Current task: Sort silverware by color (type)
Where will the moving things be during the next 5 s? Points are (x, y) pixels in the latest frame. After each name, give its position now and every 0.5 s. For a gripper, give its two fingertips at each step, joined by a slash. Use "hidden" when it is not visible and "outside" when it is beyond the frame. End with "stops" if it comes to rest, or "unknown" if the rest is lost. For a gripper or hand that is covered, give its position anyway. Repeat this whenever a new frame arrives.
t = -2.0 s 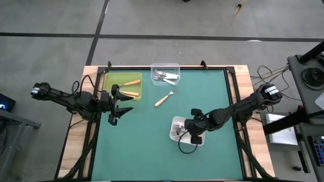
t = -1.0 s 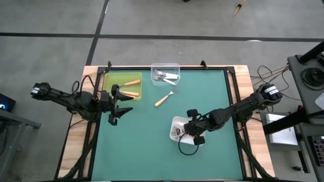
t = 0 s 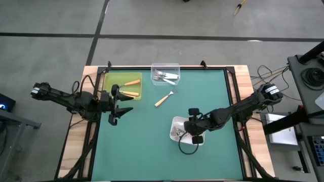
white plastic tray: (187, 131) (187, 131) (187, 131) (187, 131) (187, 131) (187, 131) (187, 131) (189, 133) (192, 134) (195, 133) (195, 133)
orange-handled fork: (188, 130) hidden hidden hidden hidden hidden hidden hidden hidden (195, 134) (195, 134)
orange-handled fork: (185, 135) (185, 135) (185, 135) hidden hidden hidden hidden hidden (190, 140) (193, 139) (193, 139)
robot's right gripper: (187, 130)/(186, 125) (183, 131)/(183, 127) (183, 131)/(183, 128) (184, 135)/(184, 131) (184, 132)/(184, 129) (185, 132)/(185, 129) (185, 131)/(185, 131) (186, 131)/(186, 131) (190, 134)/(190, 134) (193, 131)/(193, 131) (193, 131)/(193, 131)

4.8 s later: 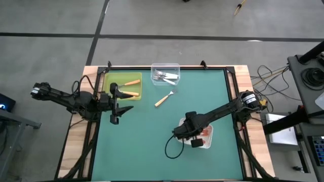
robot's left gripper: (133, 97)/(133, 106) (133, 97)/(133, 106) (133, 97)/(133, 106) (133, 97)/(133, 106) (133, 97)/(133, 106) (133, 97)/(133, 106) (140, 99)/(140, 108) (148, 98)/(150, 105) (158, 100)/(162, 106) (162, 101)/(166, 106) (164, 97)/(167, 103)
robot's right gripper: (193, 131)/(193, 131) (193, 131)/(193, 131) (195, 137)/(195, 137) (194, 134)/(194, 134) (194, 134)/(193, 131) (191, 130)/(191, 127) (185, 119)/(185, 117) (189, 108)/(189, 106) (189, 105)/(190, 103) stops

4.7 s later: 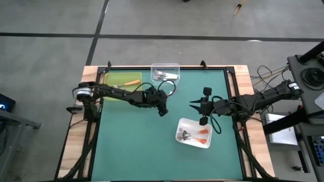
wooden-handled fork: (166, 98) (166, 98) (166, 98) (166, 98) (166, 99) (166, 98) (165, 94) (161, 86) (165, 87) (167, 88) (167, 89)
robot's left gripper: (162, 98)/(166, 104) (164, 95)/(167, 101) (164, 96)/(167, 102) (163, 97)/(166, 102) (164, 99)/(165, 102) (164, 100)/(164, 101) (164, 96)/(164, 97) (157, 87)/(158, 88) (158, 88)/(158, 89) (162, 92)/(163, 93) (162, 92)/(163, 93)
robot's right gripper: (189, 105)/(190, 103) (189, 104)/(190, 102) (190, 99)/(190, 97) (190, 99)/(190, 97) (190, 99)/(190, 97) (190, 99)/(190, 97) (189, 100)/(189, 97) (187, 101)/(187, 99) (188, 94)/(188, 93) (181, 88)/(183, 86) (173, 86)/(176, 82)

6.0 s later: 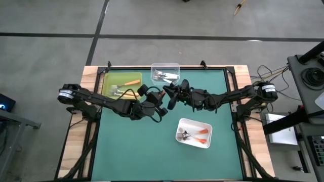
wooden-handled fork: (167, 89) (170, 92) (174, 94) (177, 96) (177, 96) (177, 96) (172, 92) (165, 85) (159, 84) (153, 83) (151, 83)
robot's left gripper: (163, 92)/(164, 93) (162, 92)/(166, 97) (168, 98)/(169, 105) (173, 90)/(174, 98) (177, 90)/(177, 98) (179, 94)/(179, 94) (178, 89)/(178, 89) (165, 76)/(165, 76) (139, 67)/(139, 67) (136, 75)/(136, 75) (143, 80)/(143, 80)
robot's right gripper: (164, 85)/(164, 85) (169, 87)/(169, 87) (174, 96)/(174, 96) (173, 98)/(174, 97) (173, 98)/(173, 98) (173, 98)/(173, 98) (172, 98)/(173, 95) (173, 90)/(176, 84) (174, 91)/(177, 85) (174, 91)/(177, 85) (166, 95)/(169, 90)

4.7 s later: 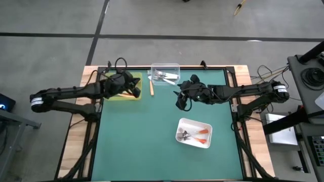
wooden-handled fork: (151, 83) (151, 83) (151, 83) (151, 83) (151, 83) (151, 83) (151, 83) hidden hidden (160, 100) (163, 100)
robot's left gripper: (139, 79)/(139, 79) (142, 78)/(142, 78) (135, 74)/(135, 74) (126, 74)/(126, 74) stops
robot's right gripper: (174, 91)/(177, 85) (161, 93)/(164, 90) (154, 94)/(158, 91) (149, 93)/(154, 89) (150, 92)/(154, 89) (151, 92)/(156, 89) (153, 92)/(155, 90) (166, 103)/(167, 102) (166, 106)/(169, 103) (160, 102)/(162, 99) (162, 101)/(162, 100)

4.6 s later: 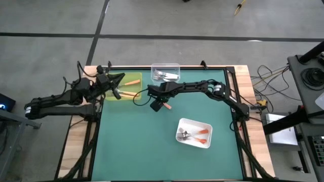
wooden-handled fork: (160, 100) (164, 100) (143, 85) (131, 81) (129, 82) (128, 84) (127, 86) (126, 88) (126, 88) hidden hidden
robot's left gripper: (125, 74)/(125, 74) (124, 74)/(124, 74) (118, 74)/(118, 74) (113, 74)/(113, 74) (112, 74)/(112, 74) (112, 75)/(112, 75) (113, 75)/(113, 75) (127, 84)/(127, 84) (143, 90)/(143, 90) (160, 89)/(160, 89) (179, 86)/(179, 86)
robot's right gripper: (160, 102)/(163, 99) (164, 100)/(165, 100) (143, 83)/(144, 83) (130, 79)/(130, 78) (129, 83)/(130, 83) (129, 85)/(130, 82) (131, 85)/(131, 83) (140, 96)/(140, 95) (165, 102)/(165, 101) (184, 107)/(184, 106) (192, 105)/(192, 104)

